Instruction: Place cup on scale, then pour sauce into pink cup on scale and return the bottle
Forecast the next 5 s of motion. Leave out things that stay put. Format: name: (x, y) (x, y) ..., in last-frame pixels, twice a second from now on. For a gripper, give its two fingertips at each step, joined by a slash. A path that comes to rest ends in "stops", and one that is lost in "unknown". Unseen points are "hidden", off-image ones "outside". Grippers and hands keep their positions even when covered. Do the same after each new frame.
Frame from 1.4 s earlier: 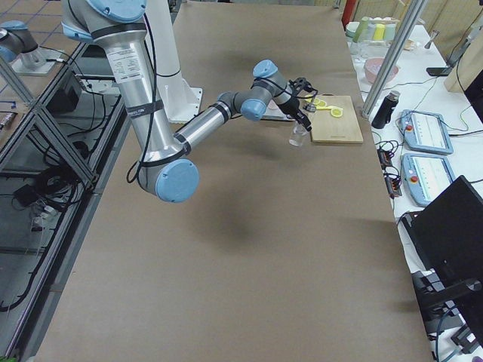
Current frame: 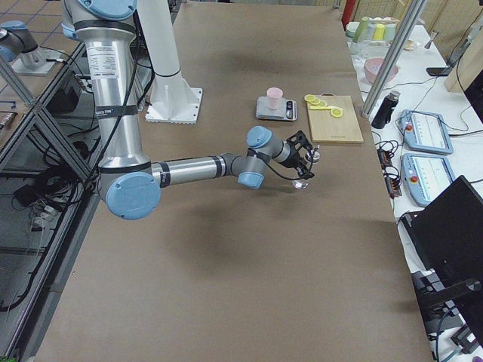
clear glass sauce bottle: (306, 170) (306, 170) (306, 174) (306, 175) (306, 175) (306, 174) (305, 176) (304, 178) stops
robot's right gripper: (307, 166)/(313, 176) (307, 166)/(313, 177) (307, 170)/(313, 182) (307, 172)/(314, 184) (307, 171)/(314, 183) (307, 171)/(314, 182) (306, 168)/(314, 183) (304, 170)/(313, 186) (301, 173)/(310, 189) (299, 172)/(308, 189) (295, 171)/(304, 187)

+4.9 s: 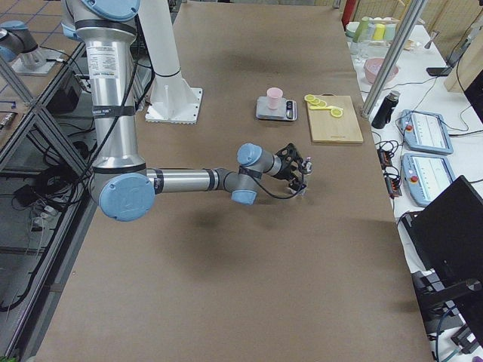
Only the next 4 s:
robot's right gripper: (297, 171)/(305, 187) (289, 172)/(298, 188) (275, 177)/(283, 194) (261, 184)/(268, 203) (264, 191)/(271, 212) (273, 198)/(279, 222) (285, 202)/(292, 226) (287, 196)/(291, 221) (288, 198)/(291, 224)

